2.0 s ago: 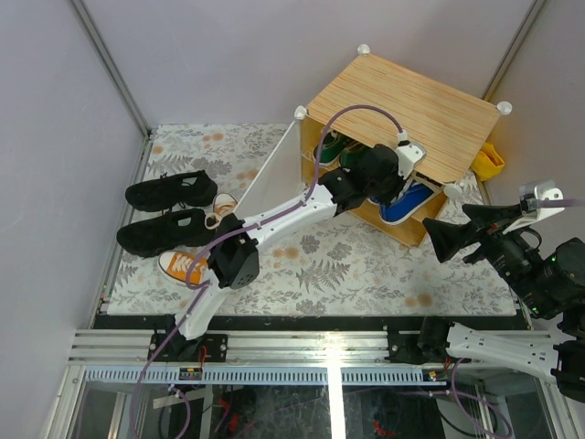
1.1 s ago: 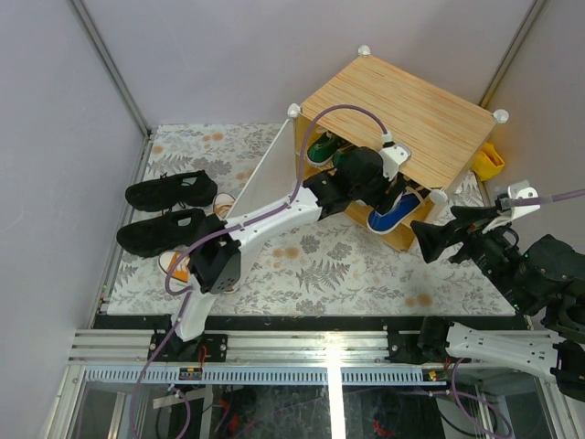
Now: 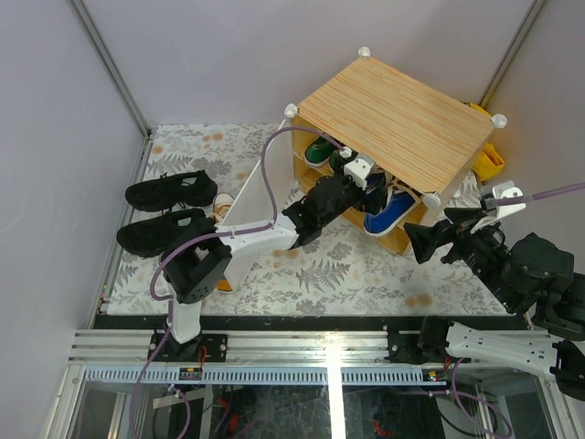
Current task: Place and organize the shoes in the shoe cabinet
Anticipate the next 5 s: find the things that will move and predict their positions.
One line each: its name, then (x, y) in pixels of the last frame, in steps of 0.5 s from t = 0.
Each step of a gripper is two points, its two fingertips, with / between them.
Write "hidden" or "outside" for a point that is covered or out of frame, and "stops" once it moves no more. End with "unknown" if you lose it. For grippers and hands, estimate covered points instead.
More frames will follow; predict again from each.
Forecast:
blue sneaker: (395, 209) (391, 206) (398, 190) (398, 196) (398, 199) (398, 200) (401, 200) (402, 199) (403, 198) (403, 198) (410, 197)
robot's left gripper: (358, 169)/(384, 187) (354, 164)/(381, 181) (361, 153)/(390, 165) (369, 160)/(397, 175) (376, 171)/(402, 189) (380, 172)/(406, 188) (359, 183)/(385, 199) (355, 182)/(382, 199) (345, 197)/(368, 214) (374, 211)/(390, 230) (389, 204)/(395, 210)
robot's right gripper: (402, 221)/(440, 207) (404, 221)/(442, 208) (403, 222)/(440, 209) (403, 223)/(440, 210) (398, 223)/(436, 210) stops

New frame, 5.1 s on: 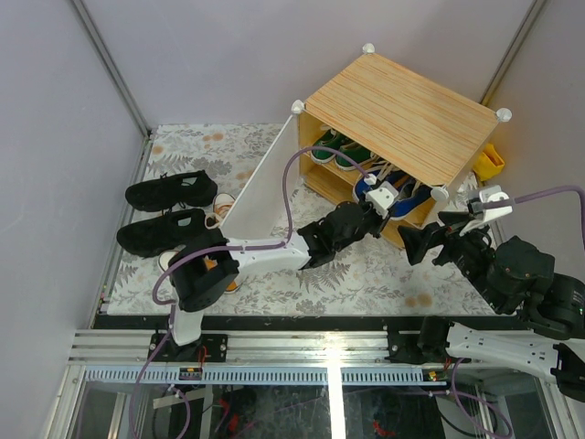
blue sneaker: (413, 197) (420, 195) (425, 195) (424, 195) (424, 196) (424, 196) (422, 192) stops
blue sneaker: (382, 180) (382, 179) (382, 179) (383, 179) (383, 179) (386, 178) (394, 175) stops
robot's left gripper: (391, 205)/(393, 207) (409, 203)/(409, 203) (410, 204)/(419, 212) (381, 203)/(398, 217) (357, 187)/(378, 199) (364, 187)/(365, 187) (379, 177)/(380, 177) (375, 174)/(395, 184) (359, 179)/(387, 193) (332, 181)/(361, 200) (227, 99)/(269, 100)
robot's right gripper: (396, 224)/(434, 211) (397, 224)/(435, 211) (399, 225)/(436, 212) (399, 226)/(437, 213) (396, 226)/(434, 213) (394, 226)/(431, 213) (393, 226)/(431, 213) (396, 226)/(433, 214) (395, 228)/(432, 215) (386, 226)/(423, 213) (365, 230)/(400, 214)

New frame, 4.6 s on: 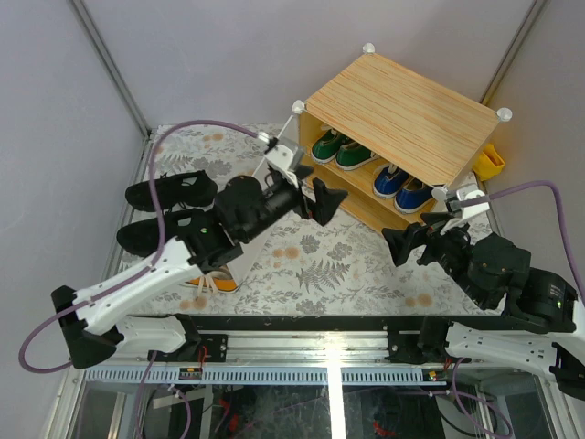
black shoe: (165, 232) (165, 232) (165, 232) (165, 232) (166, 232) (167, 232) (167, 231) (145, 204) (137, 173) (227, 133) (327, 156)
robot's left gripper: (314, 168)/(346, 187) (193, 89)/(233, 80) (149, 177)/(165, 155) (171, 201)/(177, 183) (188, 207)/(193, 190) (197, 212)/(204, 196) (199, 224)/(209, 209) (204, 217)/(204, 217) (150, 131)/(151, 131) (276, 120)/(276, 120) (358, 195)/(358, 195)
robot's right gripper: (380, 227)/(416, 213) (363, 231)/(398, 214) (347, 242)/(378, 223) (344, 252)/(373, 232) (342, 254)/(372, 234) (342, 252)/(372, 233) (344, 252)/(374, 234) (350, 252)/(379, 235) (353, 249)/(384, 232) (382, 226)/(417, 214) (410, 216)/(448, 208)

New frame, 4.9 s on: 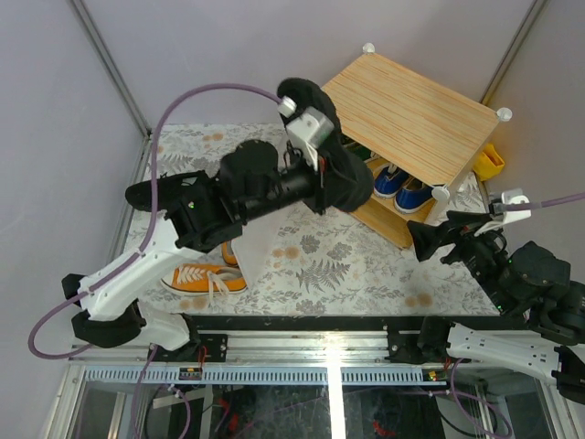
black shoe: (326, 146) (330, 228) (328, 274) stops
black shoe: (172, 191) (172, 191) (172, 191) (172, 191) (172, 191) (172, 191) (172, 191) (172, 191) (173, 156) (175, 118) (270, 147)
robot's left gripper: (354, 178)/(355, 179) (359, 282)/(359, 282) (342, 289)/(351, 300) (341, 230)/(370, 257) (184, 112)/(209, 98) (199, 177)/(216, 166) (193, 169)/(209, 157) (195, 184)/(208, 173) (198, 174)/(198, 174) (149, 87)/(149, 87) (324, 135)/(324, 135)
robot's right gripper: (406, 218)/(443, 210) (422, 211)/(460, 204) (421, 216)/(459, 209) (416, 219)/(454, 211) (393, 222)/(430, 211) (381, 231)/(416, 218) (378, 233)/(413, 220) (376, 235)/(411, 222) (383, 235)/(418, 223) (379, 235)/(413, 223) (396, 223)/(433, 216)

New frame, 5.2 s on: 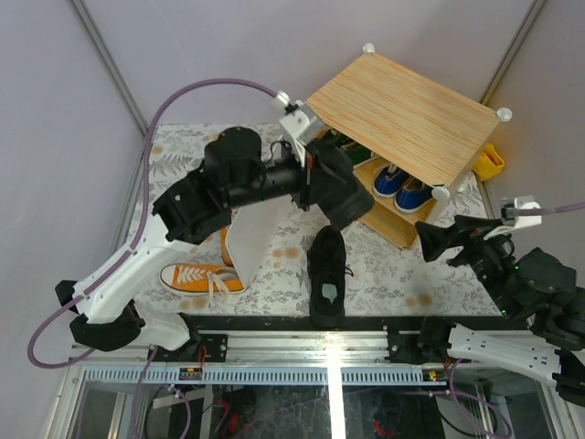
black shoe: (327, 275) (327, 275) (327, 275) (327, 275) (327, 275) (327, 275) (327, 275) (327, 275) (336, 269) (336, 241) (338, 230)
black shoe: (333, 177) (318, 251) (288, 279) (284, 288) stops
robot's left gripper: (345, 177)/(345, 177) (328, 269)/(328, 269) (300, 297)/(300, 297) (290, 286)/(301, 309) (300, 272)/(314, 291) (316, 280)/(330, 288) (319, 277)/(335, 281) (317, 282)/(328, 284) (324, 272)/(324, 272) (320, 242)/(320, 242) (312, 207)/(338, 219)
robot's right gripper: (414, 219)/(451, 214) (416, 220)/(453, 215) (397, 225)/(433, 218) (384, 231)/(420, 221) (376, 237)/(410, 226) (375, 240)/(410, 229) (380, 241)/(414, 230) (380, 242)/(414, 232) (384, 243)/(417, 233) (369, 249)/(401, 237) (361, 255)/(392, 242)

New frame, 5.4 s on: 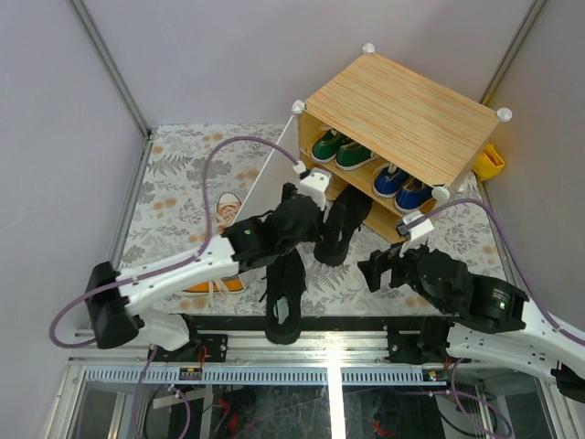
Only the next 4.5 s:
black shoe: (342, 225) (342, 225) (342, 225) (342, 225) (345, 226) (345, 215) (341, 195) (342, 187) (343, 181) (347, 174)
robot's left gripper: (308, 210)/(341, 222) (263, 185)/(296, 197) (262, 202)/(293, 216) (248, 203)/(278, 217) (245, 205)/(276, 219) (241, 204)/(272, 219) (241, 202)/(273, 216) (243, 200)/(277, 214) stops
robot's right gripper: (356, 262)/(387, 245) (319, 265)/(345, 246) (307, 255)/(329, 236) (314, 252)/(332, 235) (324, 246)/(325, 245) (321, 226)/(322, 225) (318, 208)/(319, 207) (314, 202)/(315, 201) (316, 195)/(316, 194) (320, 186)/(320, 185)

